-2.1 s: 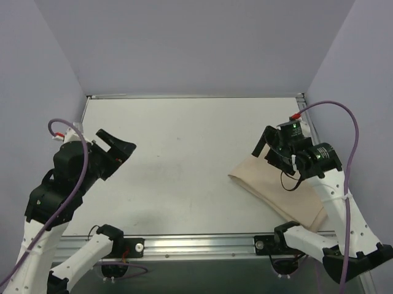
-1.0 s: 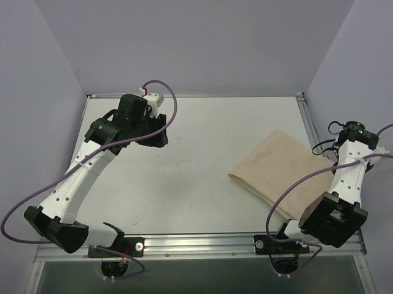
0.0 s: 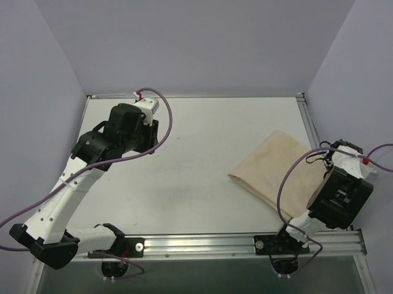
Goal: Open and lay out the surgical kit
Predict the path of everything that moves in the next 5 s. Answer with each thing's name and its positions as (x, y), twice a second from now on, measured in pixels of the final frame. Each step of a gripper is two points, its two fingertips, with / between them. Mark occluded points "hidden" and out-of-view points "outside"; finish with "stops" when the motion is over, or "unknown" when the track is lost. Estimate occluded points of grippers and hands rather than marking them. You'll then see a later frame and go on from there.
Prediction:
beige wrapping cloth: (286, 179) (276, 174) (259, 161) (242, 151) (237, 151) (217, 147) (198, 139) (198, 138) (197, 134) (194, 129) (193, 127)
robot's left gripper: (149, 140)/(158, 143) (147, 140)/(156, 142) (145, 139)/(154, 142) (140, 139)/(149, 142) (138, 143)/(147, 145) (152, 143)/(153, 143) (140, 133)/(140, 133) (156, 137)/(156, 137) (159, 133)/(159, 133) (157, 124)/(157, 124) (141, 124)/(151, 121)
robot's right gripper: (338, 204)/(339, 206) (329, 197)/(331, 198) (307, 174)/(309, 174) (296, 156)/(297, 156) (287, 155)/(289, 155) (262, 155)/(264, 155) (239, 133)/(241, 133) (237, 133)/(239, 134) (234, 121)/(236, 122) (231, 119)/(232, 120) (233, 119)/(239, 122)

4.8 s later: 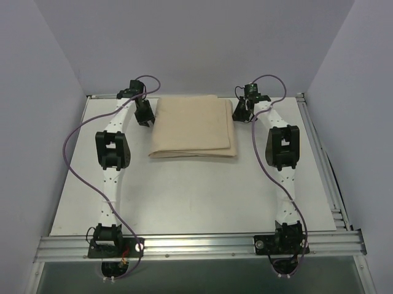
beige wrapping cloth: (193, 127) (193, 127) (193, 127) (193, 127) (193, 127) (193, 127) (193, 127) (193, 127) (169, 130) (157, 131) (157, 131)
robot's left gripper: (150, 126)/(155, 124) (148, 106)/(160, 105) (216, 128)/(225, 134) (222, 141)/(230, 147) (221, 141)/(228, 146) (223, 143)/(230, 149) (226, 145)/(226, 145) (188, 114)/(188, 114) (52, 124)/(71, 120) (95, 129)/(115, 127) (96, 141)/(115, 134)
robot's right gripper: (231, 118)/(234, 120) (246, 123)/(254, 128) (251, 137)/(259, 143) (258, 144)/(266, 150) (261, 146)/(269, 152) (260, 147)/(268, 153) (260, 147)/(267, 153) (257, 145)/(265, 151) (237, 142)/(245, 146) (184, 124)/(193, 125) (160, 139)/(174, 138)

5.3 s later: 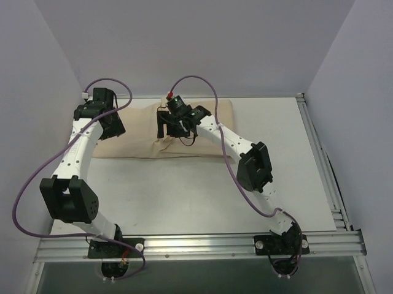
beige wrapping cloth: (157, 131) (157, 131) (157, 131) (178, 131) (201, 132) stops
robot's left gripper: (97, 142)/(116, 135) (95, 141)/(114, 133) (95, 141)/(114, 133) (98, 143)/(116, 135) (99, 145)/(117, 137) (107, 144)/(123, 137) (117, 134)/(130, 128) (121, 137)/(134, 130) stops
robot's right gripper: (158, 137)/(175, 136) (160, 145)/(175, 143) (163, 141)/(166, 141) (221, 112)/(223, 112) (310, 120)/(326, 126) (244, 99)/(257, 104) (243, 95)/(256, 102) (242, 96)/(257, 106) (238, 100)/(251, 110) (238, 109)/(245, 115) (240, 112)/(241, 113)

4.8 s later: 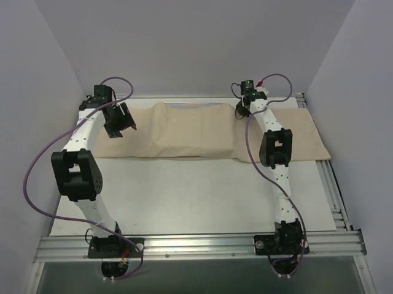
robot's left gripper: (123, 136)/(136, 129) (121, 138)/(134, 131) (122, 138)/(134, 130) (127, 126)/(138, 117) (133, 118)/(144, 108) (141, 116)/(152, 104) (143, 120)/(149, 104) (147, 118)/(153, 105) (153, 117)/(155, 111) (149, 115)/(149, 115) (138, 117)/(138, 117)
robot's right gripper: (240, 112)/(241, 113) (243, 106)/(245, 107) (242, 121)/(243, 122) (246, 148)/(248, 149) (245, 149)/(247, 150) (244, 149)/(246, 150) (244, 151)/(245, 152) (243, 152)/(245, 153) (243, 152)/(245, 153) (244, 150)/(246, 151) (251, 132)/(252, 133)

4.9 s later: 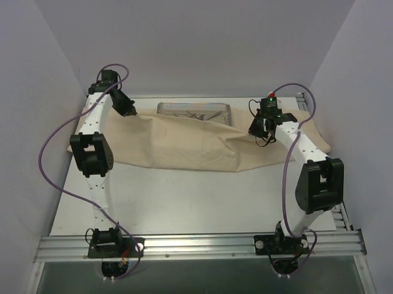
beige wrapping cloth: (200, 138) (200, 142) (200, 154) (200, 164) (200, 164) (200, 164) (200, 164) (202, 165) (206, 167) stops
robot's left gripper: (137, 114)/(137, 114) (131, 159)/(131, 159) (118, 196)/(118, 196) (100, 180)/(112, 170) (120, 155)/(131, 151) (122, 150)/(133, 147) (122, 148)/(133, 146) (121, 145)/(132, 142) (114, 146)/(125, 142) (122, 160)/(133, 158) (136, 165)/(147, 162)
robot's right gripper: (250, 132)/(252, 133) (256, 154)/(258, 155) (267, 192)/(269, 193) (265, 165)/(283, 175) (257, 141)/(271, 145) (259, 139)/(269, 141) (266, 145)/(269, 145) (315, 152)/(317, 153) (319, 162)/(340, 182) (258, 120)/(281, 128) (254, 127)/(277, 135)

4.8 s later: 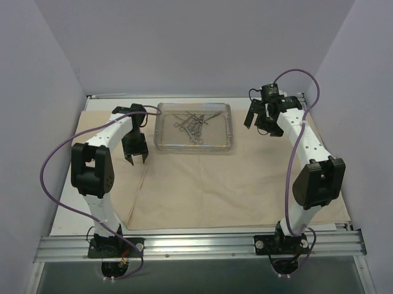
robot's left gripper: (134, 165)/(143, 163) (139, 165)/(150, 162) (139, 168)/(148, 165) (139, 164)/(139, 164) (88, 164)/(94, 159) (57, 169)/(71, 154) (80, 182)/(96, 170) (73, 192)/(92, 184) (72, 186)/(88, 181) (71, 196)/(88, 189) (75, 195)/(88, 190)
robot's right gripper: (249, 127)/(271, 135) (266, 127)/(289, 137) (265, 129)/(288, 140) (264, 130)/(286, 140) (220, 123)/(243, 126) (202, 136)/(225, 137) (205, 133)/(228, 134) (206, 133)/(228, 135) (208, 132)/(231, 134) (210, 132)/(232, 134) (212, 133)/(234, 136)

